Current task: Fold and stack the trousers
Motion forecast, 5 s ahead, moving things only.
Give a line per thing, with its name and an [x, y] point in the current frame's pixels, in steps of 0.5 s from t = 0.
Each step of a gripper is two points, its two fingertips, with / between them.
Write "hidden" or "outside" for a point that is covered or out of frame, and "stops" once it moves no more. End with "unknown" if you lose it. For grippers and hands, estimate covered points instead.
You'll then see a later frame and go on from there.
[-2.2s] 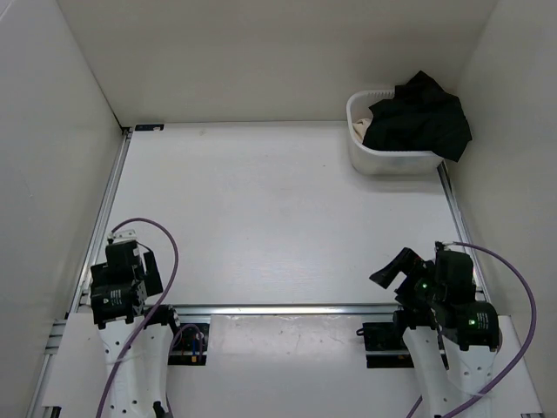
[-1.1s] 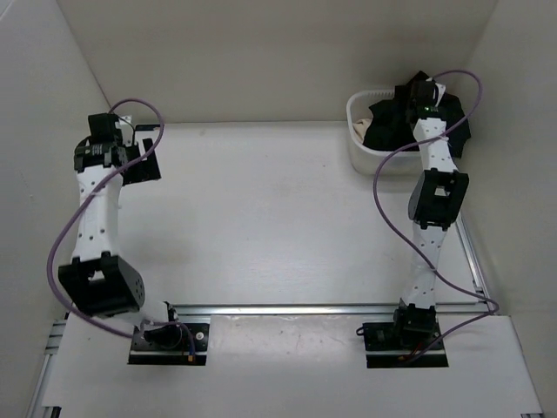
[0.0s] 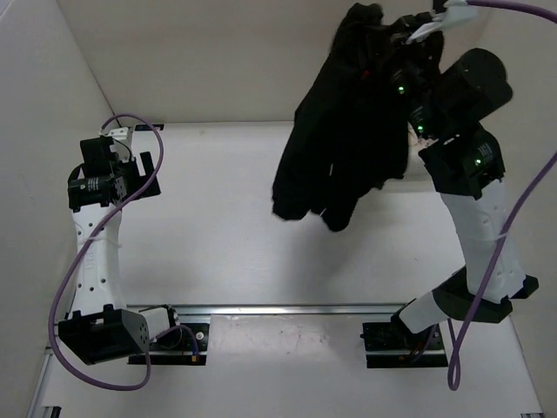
black trousers: [345, 125] [274, 196] [270, 212] [270, 212] [277, 211] [300, 218] [318, 228] [308, 214] [284, 201] [268, 216] [270, 190]
robot's left gripper: [124, 193]/[156, 187] [125, 198]/[157, 191] [165, 239]/[190, 236] [198, 253]/[221, 255] [201, 245]/[222, 248] [139, 185]/[144, 184] [227, 237]/[246, 245] [248, 246]/[248, 246] [136, 162]/[137, 162] [136, 185]/[137, 185] [135, 189]/[136, 189]
robot's right gripper: [352, 24]/[352, 24] [253, 143]/[281, 138] [284, 223]/[309, 220] [275, 238]/[291, 236] [304, 196]/[304, 196] [370, 171]/[370, 171] [379, 168]/[379, 168] [394, 165]/[394, 165] [411, 167]/[411, 167] [387, 207]/[387, 207] [402, 181]/[402, 181]

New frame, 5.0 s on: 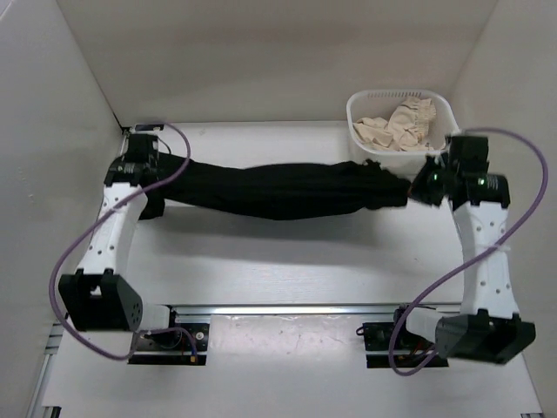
black trousers: [270, 189] [266, 208] [267, 222] [266, 225] [267, 220] [268, 218] [267, 220] [264, 222] [268, 228] [272, 233] [271, 237]
robot's left gripper: [138, 198]/[140, 197] [123, 247]/[153, 242] [110, 258]/[132, 246] [141, 258]/[141, 258] [110, 226]/[113, 225] [110, 249]/[134, 240] [109, 302]/[132, 284] [115, 282]/[115, 282] [98, 293]/[98, 292] [86, 292]/[107, 274] [109, 290]/[109, 290]
robot's right gripper: [404, 193]/[404, 193] [405, 241]/[424, 264] [388, 263]/[403, 286] [391, 268]/[391, 268] [406, 245]/[406, 245] [412, 249]/[412, 249] [423, 241]/[423, 241] [430, 239]/[430, 239] [439, 273]/[439, 273] [427, 264]/[443, 289] [420, 291]/[420, 291]

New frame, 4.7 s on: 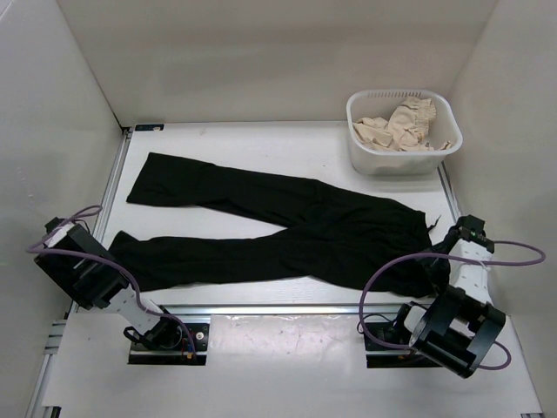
black trousers: [272, 233] [270, 240] [270, 248] [270, 251] [270, 251] [265, 256] [265, 257] [265, 256] [265, 250] [265, 239] [265, 238]
robot's left gripper: [104, 293]/[115, 284] [99, 294]/[100, 293] [82, 306]/[103, 290] [100, 209]/[127, 198] [141, 209]/[161, 206] [117, 243]/[136, 240] [112, 186]/[139, 179] [131, 195]/[150, 189] [140, 180]/[140, 180] [134, 179]/[159, 175] [98, 279]/[127, 263]
robot's right gripper: [416, 271]/[431, 296] [432, 289]/[432, 289] [431, 278]/[441, 304] [437, 209]/[453, 232] [397, 212]/[410, 228] [407, 224]/[411, 228] [410, 201]/[423, 212] [404, 219]/[410, 224] [408, 203]/[408, 203] [407, 192]/[423, 207] [414, 225]/[433, 243]

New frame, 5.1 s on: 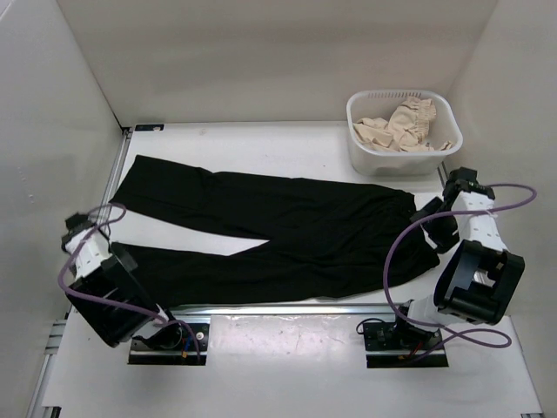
black trousers: [265, 238] [265, 238] [264, 238] [265, 236] [276, 218] [289, 212] [293, 211] stops
robot's left gripper: [103, 299]/[130, 281] [96, 320]/[113, 292] [91, 316]/[106, 293] [96, 307]/[96, 307] [93, 235]/[94, 235] [110, 186]/[111, 186] [142, 182]/[154, 181] [147, 178]/[168, 173] [152, 193]/[163, 190] [145, 196]/[164, 191] [140, 182]/[157, 179]
robot's right gripper: [412, 234]/[431, 252] [408, 252]/[426, 272] [409, 259]/[426, 281] [422, 269]/[422, 269] [449, 234]/[449, 234] [449, 214]/[449, 214] [437, 209]/[437, 209] [428, 218]/[428, 218] [429, 219]/[429, 219] [429, 221]/[429, 221] [426, 227]/[426, 227]

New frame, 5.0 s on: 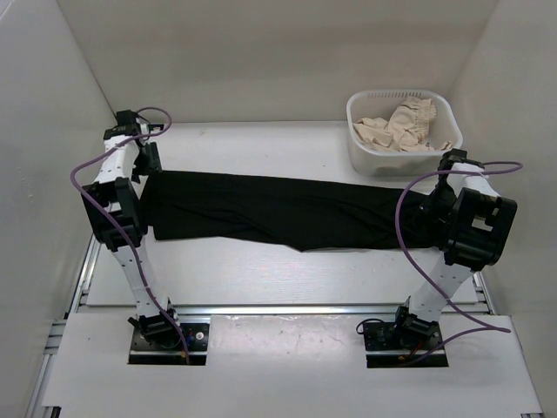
black trousers: [293, 211] [293, 211] [293, 211] [293, 211] [292, 208] [289, 207] [281, 209] [284, 208] [287, 207] stops
robot's left gripper: [140, 182]/[157, 179] [149, 198]/[159, 196] [158, 204]/[159, 204] [153, 192]/[154, 192] [140, 179]/[141, 179] [117, 170]/[117, 170] [95, 192]/[95, 191] [114, 172]/[115, 171] [134, 182]/[135, 182] [118, 186]/[144, 182] [122, 211]/[149, 207]
robot's right gripper: [426, 227]/[426, 227] [426, 227]/[426, 227] [426, 227]/[426, 227] [429, 225]/[429, 225] [437, 208]/[437, 208] [446, 201]/[446, 201] [445, 203]/[445, 203] [437, 201]/[437, 201] [431, 197]/[433, 198] [425, 197]/[452, 210] [435, 199]/[460, 219]

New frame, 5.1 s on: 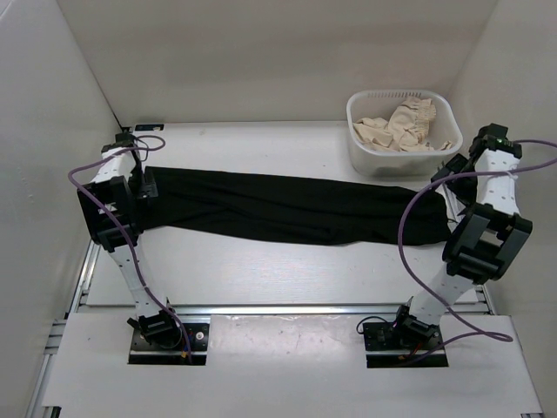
black trousers: [289, 207] [289, 208] [288, 209] [271, 213] [246, 217] [245, 221] [245, 221] [245, 221] [271, 227] [344, 244] [326, 256]
robot's left gripper: [122, 211]/[149, 207] [126, 221]/[153, 217] [127, 227]/[154, 223] [126, 227]/[153, 224] [126, 225]/[154, 223] [126, 225]/[154, 223] [126, 225]/[153, 223] [125, 226]/[153, 223] [131, 228]/[159, 224] [176, 220]/[203, 220] [192, 227]/[218, 231]
robot's right gripper: [435, 193]/[459, 214] [417, 223]/[437, 246] [420, 232]/[420, 232] [367, 161]/[367, 161] [255, 205]/[255, 205] [216, 235]/[242, 224] [304, 227]/[333, 236] [302, 241]/[323, 257] [368, 240]/[368, 240] [347, 203]/[347, 203] [311, 244]/[311, 244]

